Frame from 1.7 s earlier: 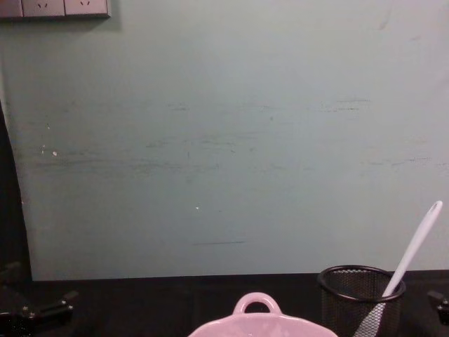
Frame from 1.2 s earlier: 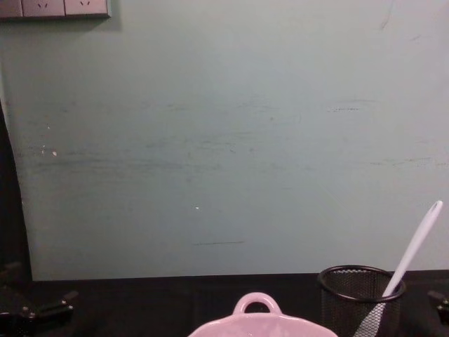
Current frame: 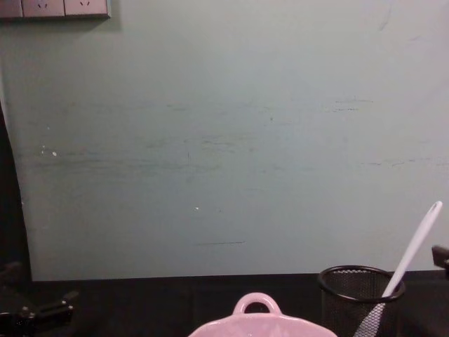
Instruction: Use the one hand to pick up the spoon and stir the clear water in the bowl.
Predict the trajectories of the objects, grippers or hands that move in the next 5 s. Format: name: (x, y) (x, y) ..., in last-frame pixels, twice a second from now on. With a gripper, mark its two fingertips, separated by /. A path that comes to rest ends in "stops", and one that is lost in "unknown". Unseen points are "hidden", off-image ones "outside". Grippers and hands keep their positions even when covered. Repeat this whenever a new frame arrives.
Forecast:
white silicone spatula: (396, 280) (396, 280) (396, 280) (396, 280) (396, 280) (396, 280) (396, 280) (386, 267) (394, 225) (365, 221) (326, 227)
robot's right gripper: (438, 254)/outside (423, 223)/outside (404, 223)/outside (386, 224)/(439, 246) (385, 226)/(434, 246) (397, 230)/(423, 241) (409, 234)/(416, 237) (399, 218)/(406, 220) (399, 166)/(407, 166) (392, 126)/(399, 125) (329, 86)/(336, 85)

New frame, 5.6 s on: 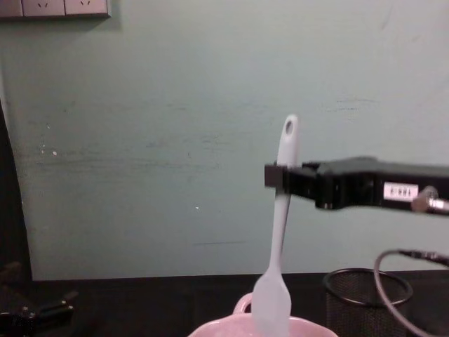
white silicone spatula: (279, 234) (290, 257) (285, 271) (246, 276) (230, 271) (239, 271) (275, 274) (288, 269) (260, 268) (247, 269) (270, 268)
robot's right gripper: (270, 176)/(276, 174) (278, 224)/(284, 220) (276, 256)/(282, 252) (228, 270)/(234, 265) (210, 250)/(217, 247) (220, 252)/(227, 248) (258, 265)/(265, 260) (280, 256)/(286, 252) (247, 252)/(254, 248) (225, 243)/(232, 240) (257, 234)/(264, 231)

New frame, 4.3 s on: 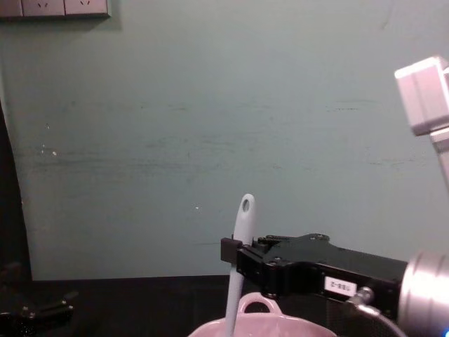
white silicone spatula: (238, 269) (261, 268) (266, 270) (244, 274) (240, 274) (265, 268) (284, 270) (234, 274) (215, 268) (256, 264) (284, 262)
robot's right gripper: (227, 247)/(234, 244) (242, 237)/(249, 234) (275, 245)/(282, 241) (254, 260)/(262, 256) (214, 254)/(221, 250) (252, 234)/(260, 230) (269, 251)/(276, 247) (218, 261)/(227, 257) (203, 241)/(211, 238) (248, 221)/(256, 218) (276, 228)/(284, 225)

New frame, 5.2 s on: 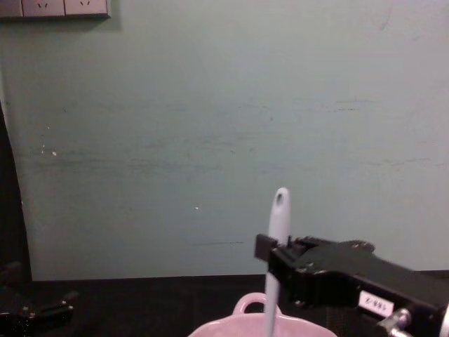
white silicone spatula: (274, 266) (221, 265) (234, 265) (267, 266) (284, 267) (246, 268) (239, 271) (260, 273) (281, 275) (290, 277) (246, 275)
robot's right gripper: (261, 243)/(269, 240) (209, 240)/(218, 237) (224, 226)/(232, 224) (268, 219)/(276, 217) (275, 243)/(283, 240) (225, 242)/(234, 240) (231, 239)/(239, 237) (278, 233)/(286, 231) (292, 256)/(301, 253) (279, 272)/(286, 268) (231, 266)/(239, 262)

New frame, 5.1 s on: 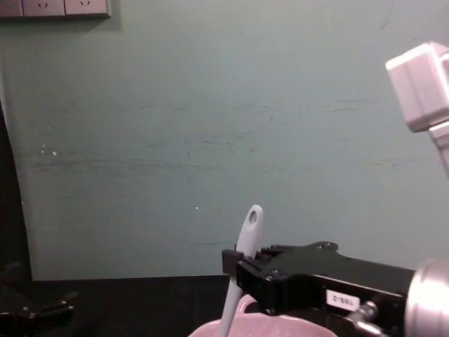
white silicone spatula: (238, 275) (267, 273) (297, 276) (275, 277) (270, 279) (289, 282) (282, 283) (259, 280) (271, 272) (288, 255) (316, 229)
pink ceramic bowl: (262, 326) (262, 326) (262, 326) (262, 326) (262, 326) (262, 326) (261, 326) (257, 325) (253, 323) stops
robot's right gripper: (228, 260)/(236, 256) (263, 242)/(271, 238) (295, 261)/(303, 256) (260, 267)/(269, 264) (265, 254)/(273, 251) (300, 255)/(308, 251) (273, 280)/(281, 276) (249, 267)/(257, 263) (270, 240)/(278, 236) (280, 227)/(288, 223) (311, 193)/(318, 189)

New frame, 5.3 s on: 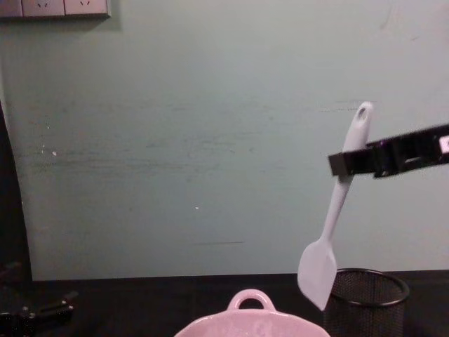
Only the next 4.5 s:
white silicone spatula: (333, 213) (370, 204) (400, 206) (395, 237) (394, 258) (395, 268) (396, 277) (397, 282) (400, 283) (402, 284)
robot's right gripper: (338, 163)/(345, 160) (384, 120)/(393, 120) (419, 154)/(427, 156) (412, 190)/(420, 193) (412, 210)/(420, 213) (413, 230)/(421, 233) (413, 240)/(420, 243) (412, 240)/(419, 243) (406, 238)/(422, 246) (391, 233)/(433, 251)

